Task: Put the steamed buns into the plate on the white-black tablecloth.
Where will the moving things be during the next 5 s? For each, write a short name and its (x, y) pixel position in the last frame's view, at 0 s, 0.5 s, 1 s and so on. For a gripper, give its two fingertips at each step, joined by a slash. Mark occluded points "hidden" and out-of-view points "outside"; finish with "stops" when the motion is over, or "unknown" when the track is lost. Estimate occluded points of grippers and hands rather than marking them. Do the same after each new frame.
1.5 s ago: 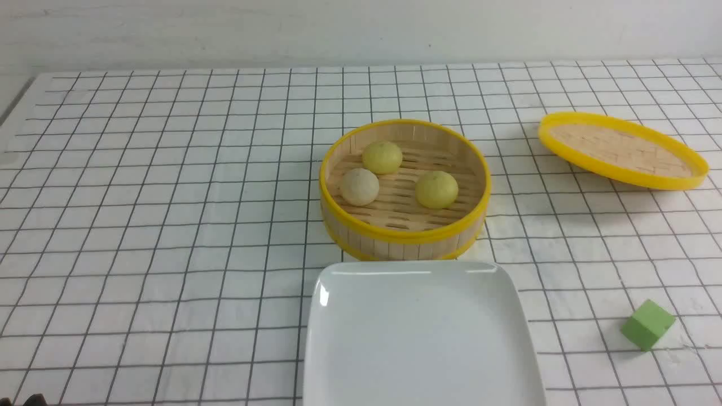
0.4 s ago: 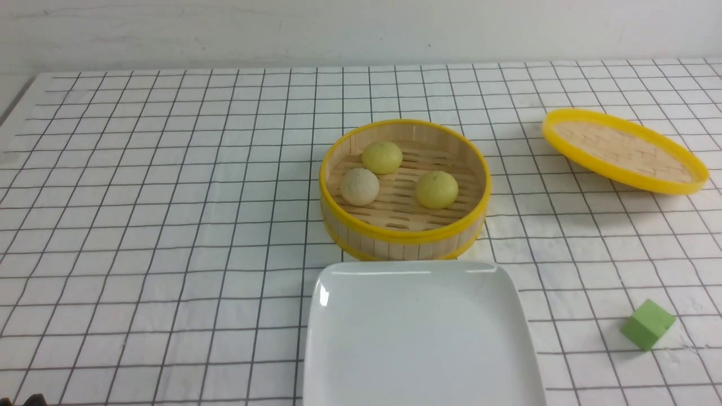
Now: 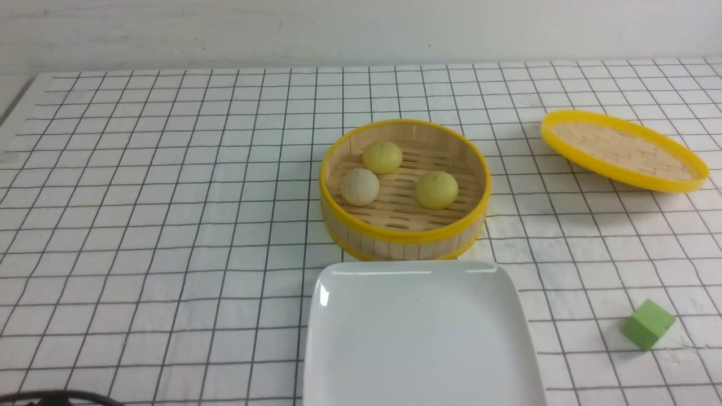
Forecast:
yellow steamed bun: (437, 189) (437, 189) (437, 189) (437, 189) (437, 189) (443, 180) (460, 158) (473, 297) (465, 343) (458, 343) (456, 344)
robot's left gripper: outside outside/(93, 397) outside outside outside outside outside outside (132, 384)/(162, 371) (203, 260)/(203, 260) (361, 184)/(387, 182)
robot's right gripper: outside outside outside (577, 327)/(589, 329) (456, 206)/(480, 203) (426, 186)/(457, 179) (459, 147)/(462, 147) (460, 304)/(463, 303) (455, 299)/(501, 287) (718, 321)/(718, 321) outside

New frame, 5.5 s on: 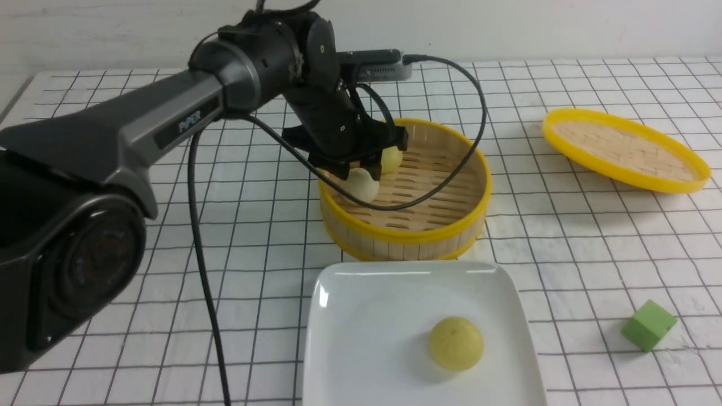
white steamed bun: (360, 186) (380, 180) (323, 172) (359, 289) (379, 317) (375, 311) (375, 311) (375, 311) (375, 311) hidden hidden
yellow steamed bun: (382, 157) (382, 157) (382, 157) hidden hidden (382, 157) (382, 160) (382, 164) (372, 11) (354, 370) (382, 381)
robot's left gripper: (350, 173)/(379, 173) (371, 175)/(374, 175) (283, 86)/(286, 86) (354, 273)/(361, 275) (362, 223)/(404, 234) (371, 102)/(372, 102) (367, 147)/(401, 146) (372, 167)/(381, 167) (365, 3)/(367, 3) (342, 338)/(345, 339) (371, 369)/(403, 381)
robot's right gripper: outside outside outside outside outside outside outside outside (720, 375)/outside (720, 377)/outside outside

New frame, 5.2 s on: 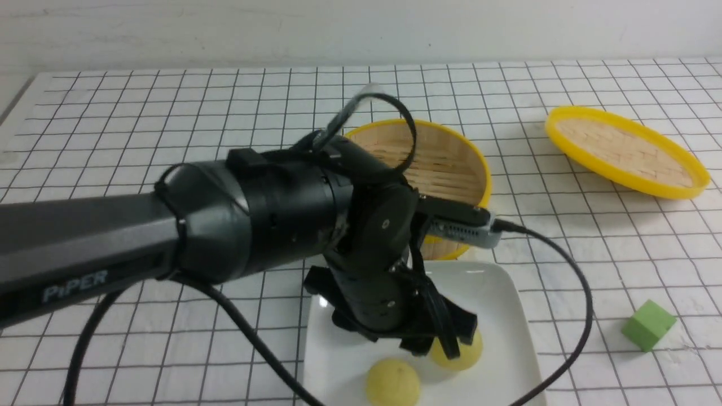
robot's left gripper: (380, 338)/(418, 351) (383, 329)/(383, 329) (377, 331)/(378, 331) (377, 330)/(378, 330) (372, 319)/(375, 320) (381, 287)/(385, 288) (282, 154)/(288, 156) (14, 272)/(20, 274) (190, 328)/(196, 331) (181, 355)/(188, 360) (29, 399)/(39, 398)

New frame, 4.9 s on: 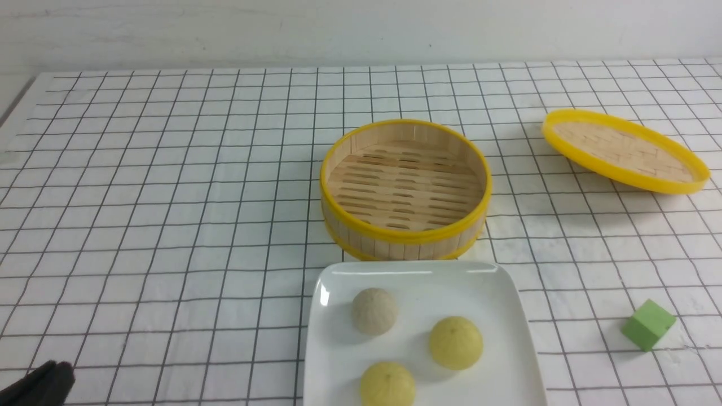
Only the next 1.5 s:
robot's left gripper: (67, 370)/(76, 372) outside stops

